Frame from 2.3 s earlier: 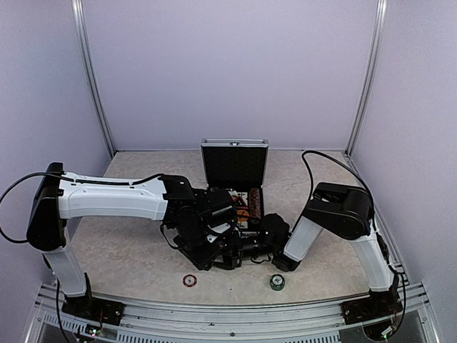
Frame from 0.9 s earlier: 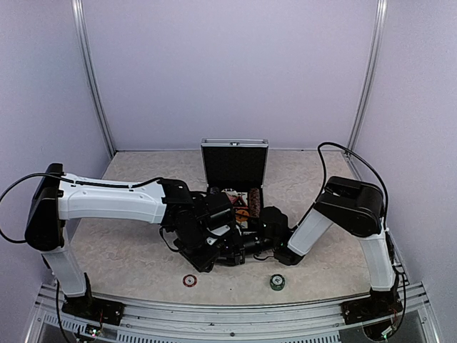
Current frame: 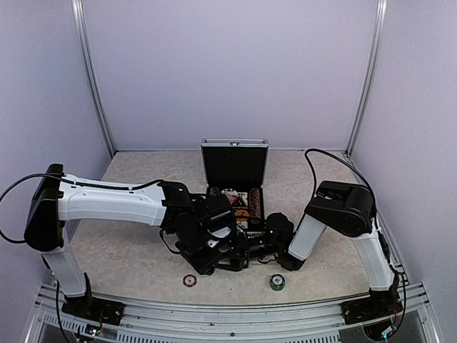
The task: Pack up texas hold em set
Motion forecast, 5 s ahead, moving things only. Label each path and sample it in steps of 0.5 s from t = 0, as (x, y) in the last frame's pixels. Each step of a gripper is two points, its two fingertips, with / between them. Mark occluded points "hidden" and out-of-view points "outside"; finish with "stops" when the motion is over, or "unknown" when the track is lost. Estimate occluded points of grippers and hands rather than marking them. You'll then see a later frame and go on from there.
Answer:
robot's left gripper: (202, 265)/(211, 274) (200, 266)/(210, 275) (198, 268)/(207, 277) (197, 269)/(206, 278) (195, 269)/(204, 279) (198, 269)/(207, 278) (208, 261)/(217, 270) (209, 260)/(218, 269) (196, 264)/(206, 273) (184, 274)/(194, 282) (183, 277)/(192, 285)
robot's right gripper: (210, 252)/(212, 263) (204, 254)/(206, 264) (202, 257)/(203, 266) (202, 258)/(202, 268) (199, 259)/(201, 270) (204, 260)/(205, 269) (212, 252)/(216, 260) (214, 251)/(221, 259) (219, 246)/(221, 257) (224, 237)/(227, 247) (225, 238)/(229, 247)

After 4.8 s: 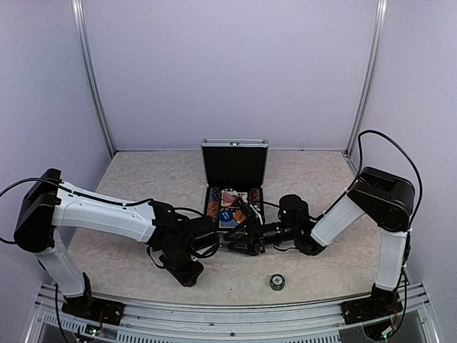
robot's left gripper: (183, 275)/(192, 283) (184, 277)/(194, 286) (184, 279)/(193, 287) (185, 279)/(194, 287) (184, 279)/(194, 287) (184, 279)/(195, 288) (182, 277)/(196, 289) (180, 272)/(199, 288) (175, 261)/(200, 280) (160, 273)/(176, 282) (153, 290)/(169, 299)

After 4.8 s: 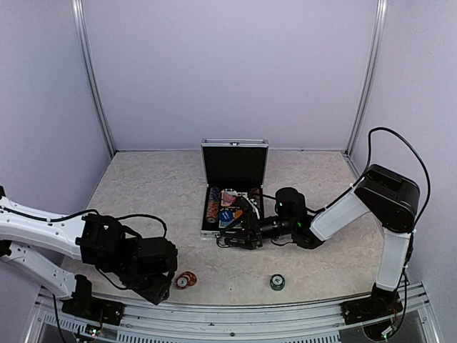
robot's left gripper: (152, 288)/(167, 297) (158, 290)/(172, 298) (167, 283)/(180, 289) (166, 280)/(180, 287) (167, 279)/(181, 286) (163, 267)/(191, 282) (167, 262)/(193, 276) (174, 259)/(199, 274) (177, 268)/(201, 284) (176, 274)/(197, 288) (180, 277)/(196, 288)

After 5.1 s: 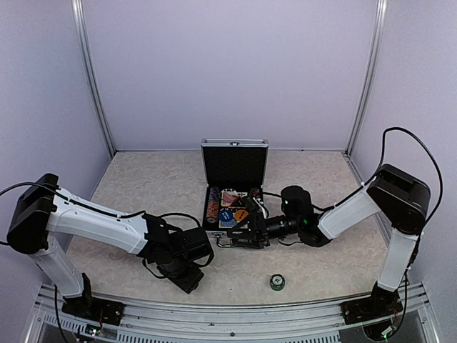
robot's left gripper: (181, 277)/(196, 288) (184, 279)/(193, 285) (184, 278)/(193, 285) (188, 269)/(198, 277) (194, 263)/(204, 271) (199, 261)/(209, 270) (203, 257)/(214, 265) (204, 257)/(214, 266) (204, 258)/(214, 267) (202, 259)/(212, 268) (194, 252)/(220, 272)
robot's right gripper: (228, 233)/(233, 241) (228, 233)/(233, 241) (228, 233)/(233, 241) (228, 235)/(232, 242) (221, 239)/(225, 246) (221, 241)/(224, 249) (216, 244)/(217, 254) (212, 246)/(211, 257) (205, 252)/(205, 260) (204, 257)/(205, 261) (205, 260)/(206, 263)

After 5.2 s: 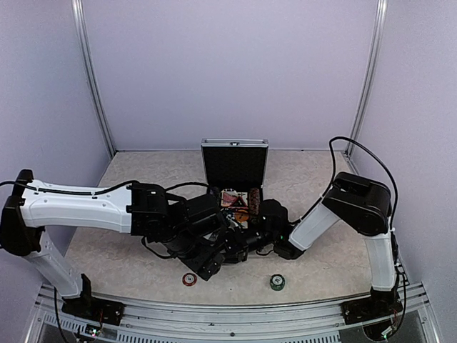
red poker chip stack: hidden (208, 215) (220, 214) (211, 217) hidden hidden hidden (211, 220) stops
robot's left gripper: (191, 250)/(218, 271) (154, 234)/(184, 241) (149, 243)/(178, 248) (153, 248)/(182, 252) (154, 249)/(183, 253) (155, 249)/(184, 253) (156, 251)/(185, 255) (162, 262)/(191, 271) (172, 273)/(198, 287) (182, 274)/(200, 287) (180, 276)/(196, 288)
robot's right gripper: (208, 255)/(208, 258) (205, 214)/(208, 213) (219, 216)/(221, 211) (212, 224)/(212, 217) (208, 225)/(208, 218) (207, 225)/(208, 210) (208, 225)/(209, 205) (207, 209)/(215, 180) (230, 203)/(251, 182) (241, 207)/(263, 190) (241, 208)/(263, 190)

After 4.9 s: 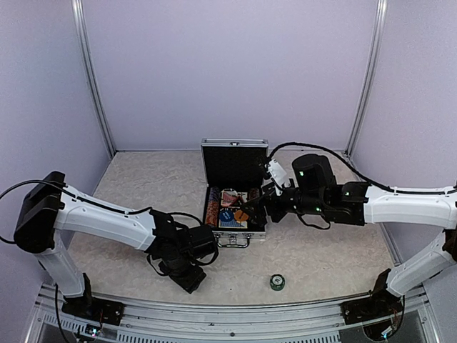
robot's left gripper: (179, 276)/(196, 288) (185, 279)/(196, 287) (185, 279)/(195, 286) (186, 274)/(196, 281) (191, 265)/(202, 272) (196, 259)/(207, 267) (197, 258)/(207, 266) (197, 257)/(208, 265) (197, 258)/(208, 265) (198, 258)/(208, 266) (194, 255)/(212, 268)
robot's right gripper: (241, 207)/(263, 190) (239, 210)/(260, 192) (236, 214)/(256, 196) (230, 222)/(246, 208) (237, 235)/(249, 230) (231, 238)/(238, 244) (225, 238)/(231, 247) (215, 241)/(220, 251) (205, 250)/(209, 259) (201, 254)/(204, 261) (203, 260)/(203, 260)

